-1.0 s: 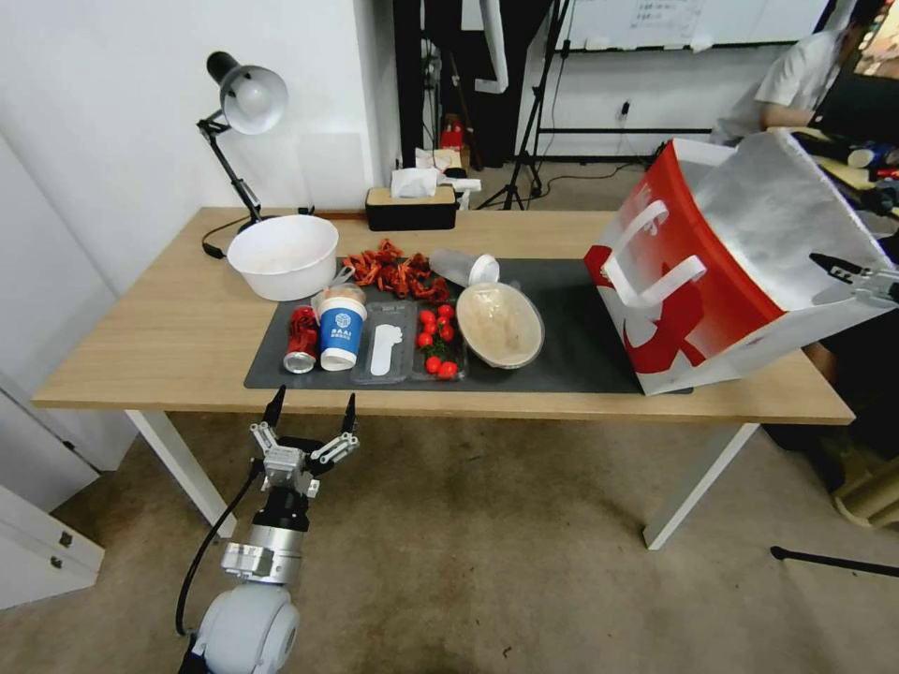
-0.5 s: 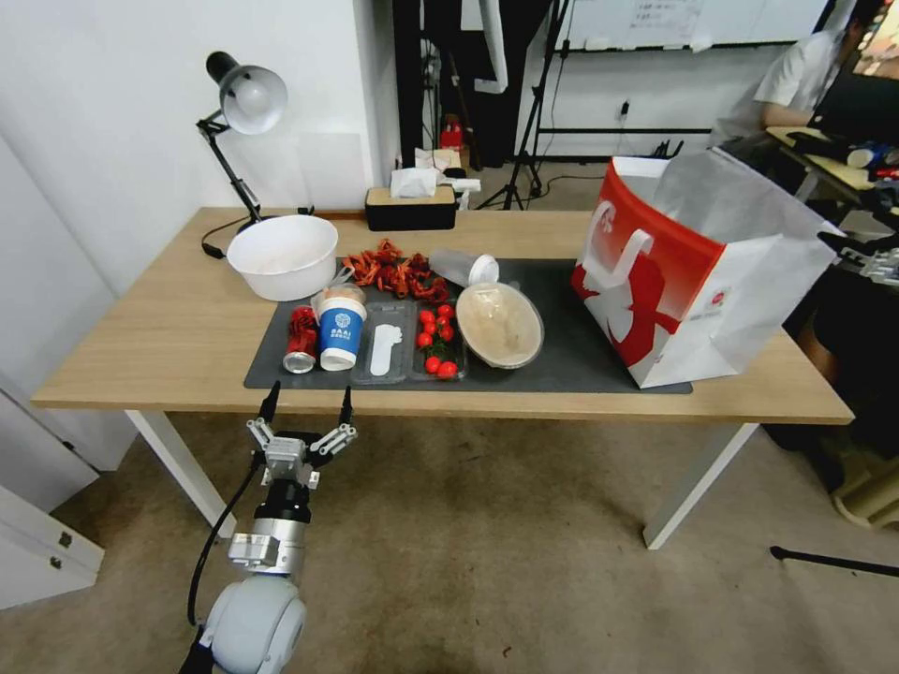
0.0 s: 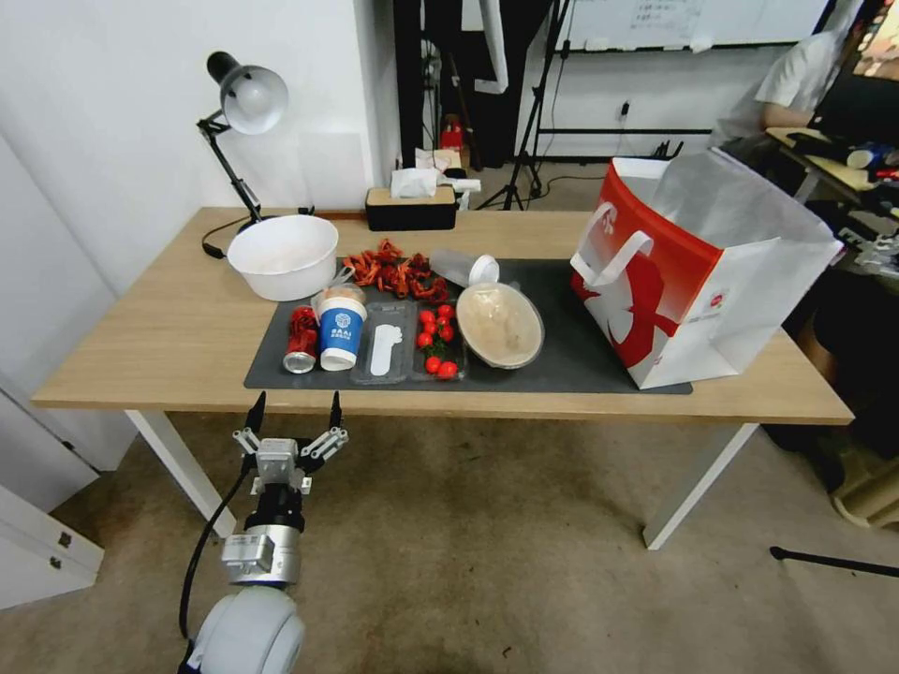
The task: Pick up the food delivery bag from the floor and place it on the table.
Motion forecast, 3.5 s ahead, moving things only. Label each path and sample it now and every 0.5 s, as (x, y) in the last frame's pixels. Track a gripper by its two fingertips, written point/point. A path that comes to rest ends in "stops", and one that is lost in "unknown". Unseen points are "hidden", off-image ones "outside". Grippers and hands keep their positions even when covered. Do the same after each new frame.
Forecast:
robot's left gripper: (268, 392)/(338, 392) (266, 390)/(337, 391) (263, 384)/(336, 386) (274, 377)/(348, 381) (283, 376)/(356, 381) (292, 379)/(365, 384) (296, 385)/(368, 392) (293, 385)/(366, 393)
robot's right gripper: (884, 188)/(824, 209) (859, 216)/(796, 239) (835, 262)/(756, 286) (840, 326)/(741, 340) (805, 380)/(706, 380) (724, 391)/(633, 397) (669, 402)/(581, 418) (636, 411)/(552, 432)

